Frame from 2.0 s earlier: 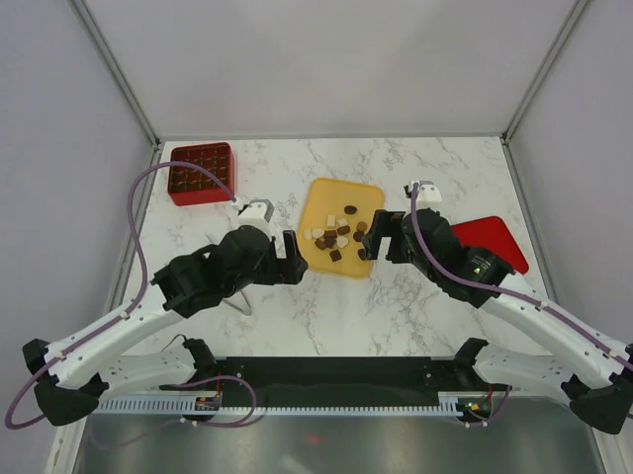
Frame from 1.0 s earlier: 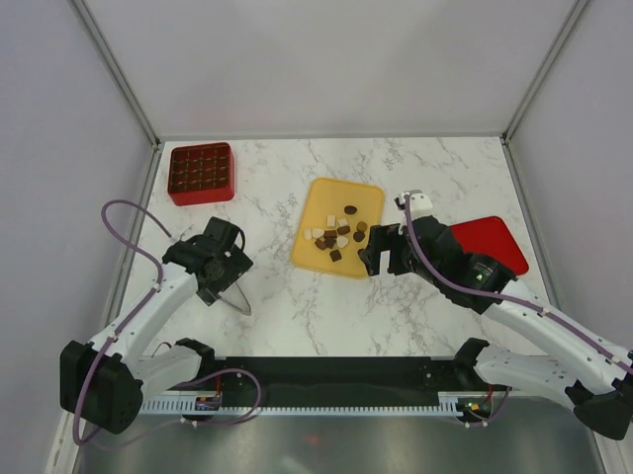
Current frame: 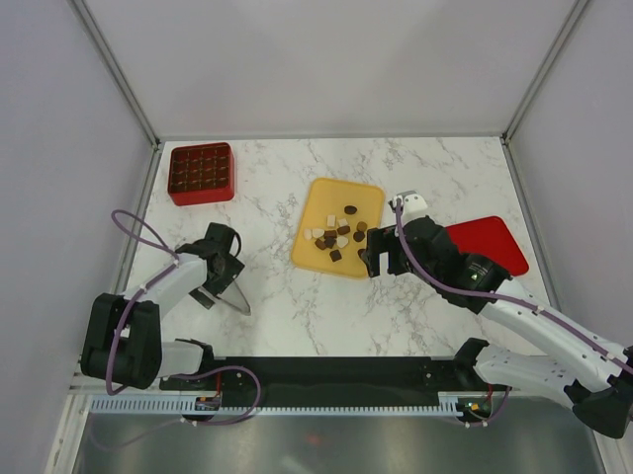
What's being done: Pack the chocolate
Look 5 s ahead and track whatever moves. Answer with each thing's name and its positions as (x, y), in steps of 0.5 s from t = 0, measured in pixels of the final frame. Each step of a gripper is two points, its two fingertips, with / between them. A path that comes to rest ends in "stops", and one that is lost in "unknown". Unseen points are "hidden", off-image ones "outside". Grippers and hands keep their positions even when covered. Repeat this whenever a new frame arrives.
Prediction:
metal tongs: (224, 284) (222, 286) (209, 250) (254, 248) (300, 251) (305, 251) (306, 253) (307, 257) (308, 251) (293, 200) (224, 149)
robot's left gripper: (212, 300)/(232, 276) (210, 297)/(228, 278) (211, 265)/(226, 254) (239, 250)/(256, 247) (292, 258)/(308, 262) (297, 258)/(312, 262) (296, 263)/(311, 267) (298, 265)/(312, 269) (296, 269)/(306, 272) (290, 198)/(299, 198) (218, 157)/(226, 154)
robot's right gripper: (364, 256)/(398, 246) (364, 255)/(398, 245) (363, 255)/(397, 245) (365, 255)/(399, 246) (387, 241)/(424, 236) (388, 242)/(426, 237) (389, 242)/(426, 237) (388, 242)/(426, 237) (389, 242)/(426, 237) (388, 242)/(426, 237) (381, 242)/(418, 236)

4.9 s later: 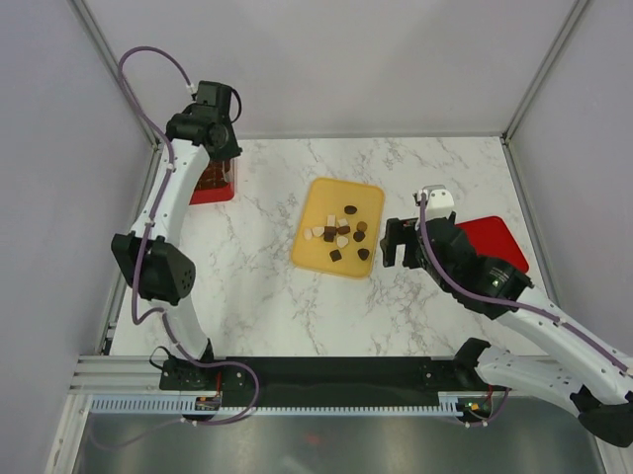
metal tongs: (225, 148) (223, 151) (222, 154) (223, 160) (224, 167) (223, 164) (243, 169) (283, 209) (294, 247) (296, 254) (298, 253)
robot's left gripper: (224, 158)/(233, 156) (217, 163)/(225, 160) (220, 164)/(228, 162) (219, 165)/(228, 163) (219, 173)/(228, 171) (217, 173)/(227, 170) (215, 163)/(228, 161) (279, 215)/(296, 219) (285, 257)/(301, 261) (282, 261)/(297, 265) (287, 259)/(301, 263)
robot's right gripper: (383, 242)/(420, 237) (377, 240)/(414, 234) (377, 239)/(414, 232) (378, 238)/(415, 232) (378, 238)/(415, 232) (378, 238)/(415, 231) (381, 237)/(418, 230) (395, 235)/(434, 231) (398, 237)/(437, 233) stops

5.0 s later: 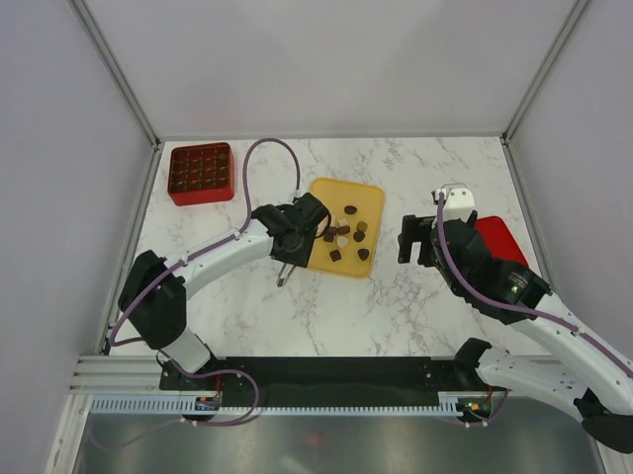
metal tongs: (299, 253) (299, 254) (305, 239) (253, 188) (213, 152) (207, 155) (208, 159) (213, 159) (259, 186) (293, 230) (299, 241)
robot's left gripper: (288, 260)/(301, 263) (289, 260)/(300, 263) (297, 249)/(307, 251) (275, 207)/(284, 208) (208, 159)/(217, 156) (206, 169)/(214, 167) (205, 170)/(215, 168) (202, 167)/(216, 165) (250, 188)/(265, 189) (286, 243)/(301, 248) (288, 250)/(302, 255)
robot's right gripper: (401, 236)/(440, 233) (402, 236)/(441, 233) (403, 236)/(442, 233) (402, 236)/(442, 233) (396, 236)/(435, 232) (391, 233)/(430, 228) (390, 233)/(429, 228) (390, 233)/(429, 228) (398, 234)/(437, 230) stops

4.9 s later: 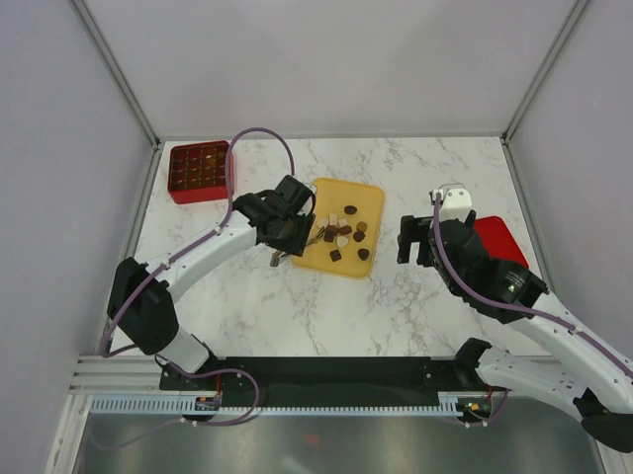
metal tongs: (298, 240) (303, 243) (306, 238) (305, 220) (260, 179) (202, 146) (193, 153) (194, 157) (212, 166) (264, 191) (294, 220)
white heart chocolate: (322, 223) (322, 223) hidden hidden hidden hidden hidden hidden hidden (196, 155) (196, 155)
robot's left gripper: (287, 248)/(301, 252) (290, 253)/(304, 257) (299, 241)/(309, 244) (297, 236)/(307, 239) (259, 170)/(269, 170) (201, 155)/(210, 152) (190, 166)/(199, 163) (192, 169)/(202, 166) (194, 170)/(207, 166) (246, 181)/(261, 181) (298, 248)/(312, 253)
robot's right gripper: (400, 237)/(440, 233) (401, 236)/(441, 233) (403, 235)/(443, 232) (404, 235)/(444, 232) (403, 235)/(443, 232) (394, 234)/(433, 230) (388, 233)/(427, 229) (387, 233)/(426, 228) (387, 232)/(426, 228) (394, 237)/(433, 232) (402, 241)/(442, 237)

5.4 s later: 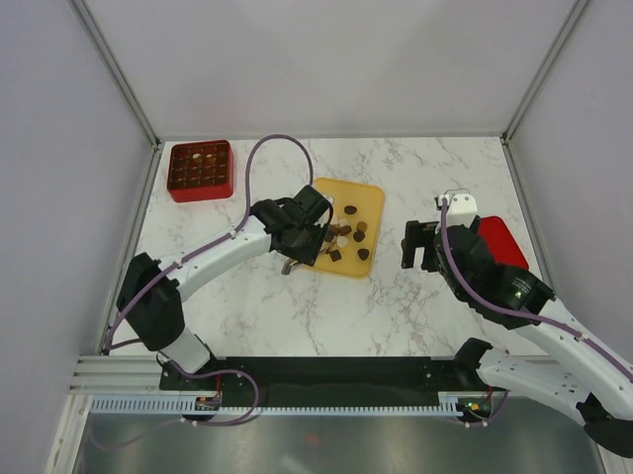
metal tongs: (310, 248) (313, 254) (313, 245) (261, 194) (209, 151) (181, 153) (186, 159) (204, 158) (232, 167) (296, 235) (313, 260)
dark square chocolate: (328, 237) hidden hidden hidden hidden hidden hidden hidden hidden (183, 157) (183, 157)
robot's left gripper: (298, 256)/(312, 262) (300, 257)/(314, 263) (304, 253)/(313, 256) (291, 223)/(301, 225) (207, 157)/(216, 155) (181, 163)/(189, 160) (183, 170)/(193, 167) (181, 169)/(195, 164) (223, 174)/(238, 172) (286, 240)/(303, 245) (299, 264)/(315, 272)
robot's right gripper: (404, 242)/(443, 238) (406, 241)/(446, 238) (409, 240)/(449, 237) (408, 238)/(448, 236) (401, 236)/(440, 233) (391, 235)/(430, 231) (392, 233)/(431, 229) (392, 232)/(431, 228) (395, 235)/(434, 230) (403, 238)/(443, 235) (406, 239)/(445, 237)

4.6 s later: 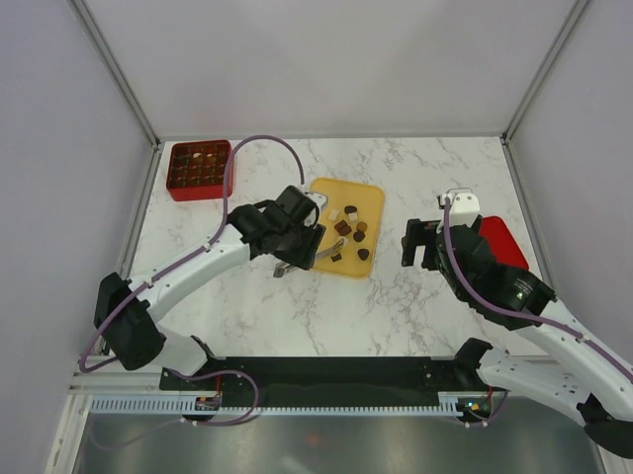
metal tongs: (308, 252) (314, 263) (315, 269) (316, 257) (264, 176) (214, 142) (218, 151) (219, 154) (229, 156) (292, 185) (325, 238)
dark square chocolate: (335, 256) (335, 255) (333, 253) (333, 241) hidden hidden hidden hidden hidden (221, 162) (221, 162)
robot's left gripper: (295, 256)/(311, 263) (300, 266)/(316, 274) (304, 271)/(316, 277) (306, 261)/(316, 266) (265, 196)/(275, 196) (212, 153)/(222, 151) (215, 165)/(224, 163) (214, 170)/(225, 168) (213, 171)/(227, 169) (287, 189)/(302, 193) (317, 248)/(331, 255)

